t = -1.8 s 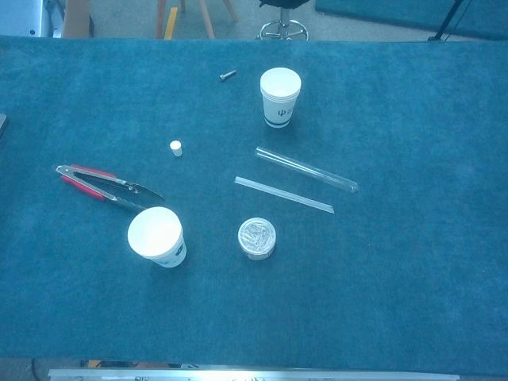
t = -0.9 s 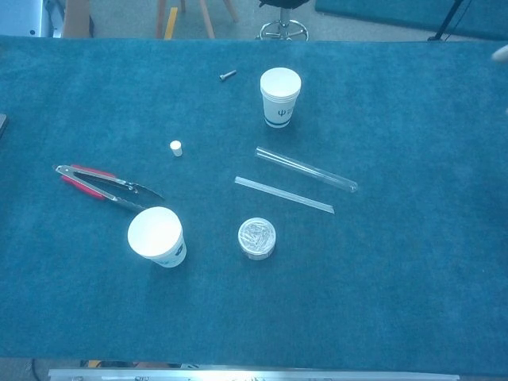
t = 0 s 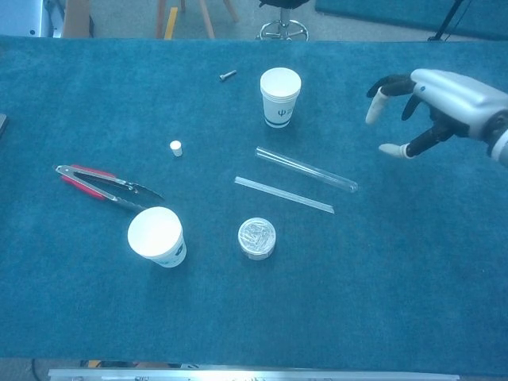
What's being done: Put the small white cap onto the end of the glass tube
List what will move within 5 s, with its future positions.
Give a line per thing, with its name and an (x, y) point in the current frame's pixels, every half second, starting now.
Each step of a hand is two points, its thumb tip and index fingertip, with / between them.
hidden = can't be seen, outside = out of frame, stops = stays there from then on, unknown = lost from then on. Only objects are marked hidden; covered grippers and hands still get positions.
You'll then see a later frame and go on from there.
right robot hand: (381, 148)/(369, 121) (358, 162)/(347, 139) (338, 175)/(325, 154) (338, 186)/(325, 162) (341, 191)/(326, 164) (339, 189)/(324, 162) (332, 189)/(317, 161) (311, 177)/(299, 160) (305, 173)/(294, 164) (297, 174)/(285, 159) (295, 177)/(287, 164)

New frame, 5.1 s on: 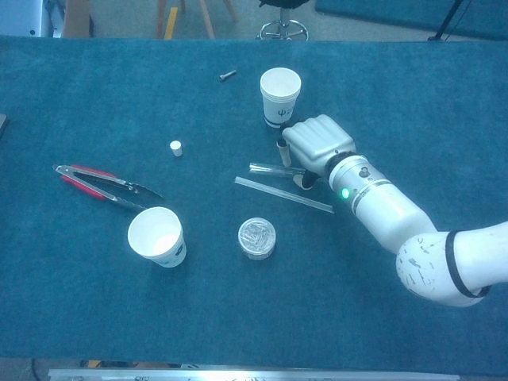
glass test tube: (302, 173) (302, 173) (302, 172) (302, 170) (301, 169) (296, 164) (308, 133) (343, 88) (386, 50) (408, 50) (423, 59)
left robot hand: outside outside outside outside outside outside outside (2, 113)/(28, 59) (71, 122)/(96, 85) (129, 134)/(145, 115) (153, 147)/(166, 128)
right robot hand: (295, 178)/(287, 165) (294, 180)/(285, 164) (292, 179)/(284, 164) (290, 176)/(283, 165) (289, 176)/(283, 165) (287, 173)/(279, 164) (304, 137)/(295, 125) (341, 90)/(332, 76) (385, 51)/(377, 36) (407, 52)/(399, 35) (420, 60)/(412, 46)

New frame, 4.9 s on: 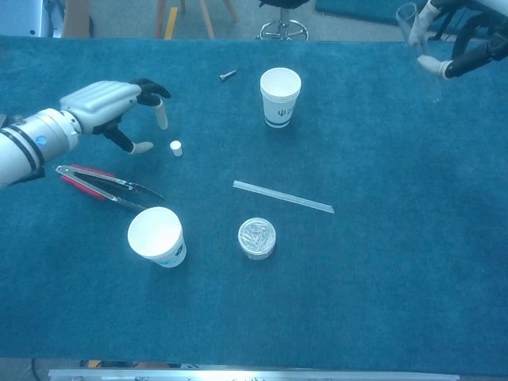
glass test tube: (422, 58) (424, 64) (430, 63) (434, 62) (437, 62) (439, 63) (427, 68) (380, 78) (308, 89) (251, 98) (225, 98)
small white cap: (176, 148) (176, 148) (176, 148) (176, 148) (176, 148) (177, 149) (166, 141) (120, 111) (65, 67) (40, 31) (28, 12)
left robot hand: (151, 145)/(164, 127) (163, 152)/(175, 134) (169, 153)/(179, 138) (172, 153)/(181, 140) (173, 153)/(181, 141) (174, 154)/(181, 143) (164, 147)/(170, 135) (118, 118)/(125, 105) (63, 74)/(69, 59) (37, 38)/(44, 21) (25, 21)/(31, 4)
right robot hand: (419, 59)/(412, 44) (422, 66)/(414, 52) (428, 65)/(419, 51) (433, 64)/(424, 50) (436, 64)/(427, 50) (437, 65)/(429, 51) (426, 70)/(417, 56) (379, 79)/(369, 66) (308, 90)/(298, 78) (251, 101)/(242, 88) (223, 101)/(216, 88)

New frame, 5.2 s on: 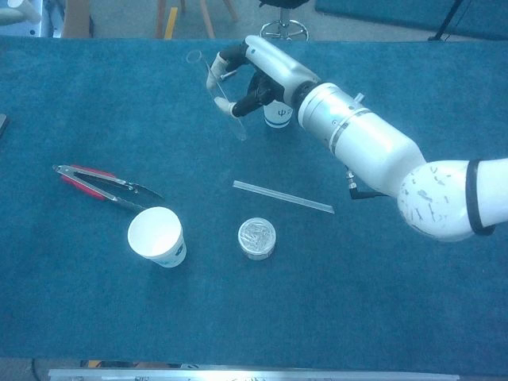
glass test tube: (218, 98) (189, 92) (179, 103) (169, 103) (162, 102) (160, 104) (161, 105) (162, 105) (180, 101) (211, 115) (216, 137)
small white cap: (25, 8) (52, 9) (85, 33) (109, 42) (121, 49) (125, 53) (128, 57) (131, 58) (145, 58) (176, 78) (174, 112)
left robot hand: (21, 17)/(29, 0) (48, 15)/(54, 0) (82, 40)/(88, 22) (106, 49)/(113, 32) (118, 55)/(124, 39) (122, 60)/(129, 44) (124, 63)/(133, 47) (125, 64)/(139, 48) (85, 52)/(97, 10) (21, 41)/(27, 0) outside
right robot hand: (217, 100)/(210, 87) (185, 94)/(179, 82) (175, 105)/(169, 94) (164, 104)/(159, 93) (158, 103)/(153, 92) (155, 105)/(151, 93) (156, 105)/(151, 94) (156, 104)/(151, 93) (173, 100)/(168, 90) (206, 114)/(200, 106) (208, 137)/(202, 129)

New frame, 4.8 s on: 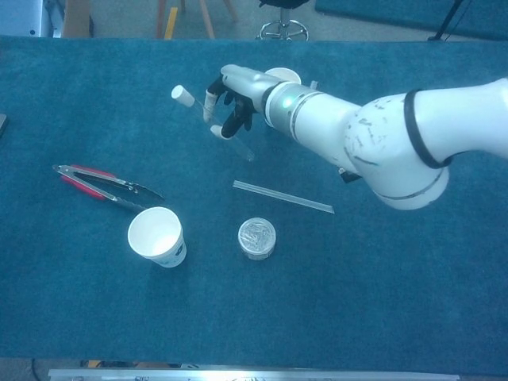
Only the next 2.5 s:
glass test tube: (219, 129) (211, 148) (214, 146) (214, 150) stops
small white cap: (183, 96) (159, 135) (161, 142) (162, 155) (163, 165) (163, 165)
right robot hand: (213, 129)/(207, 120) (200, 150)/(195, 143) (202, 151)/(197, 144) (214, 124)/(200, 104) (254, 99)/(232, 66) (376, 83)/(352, 42)

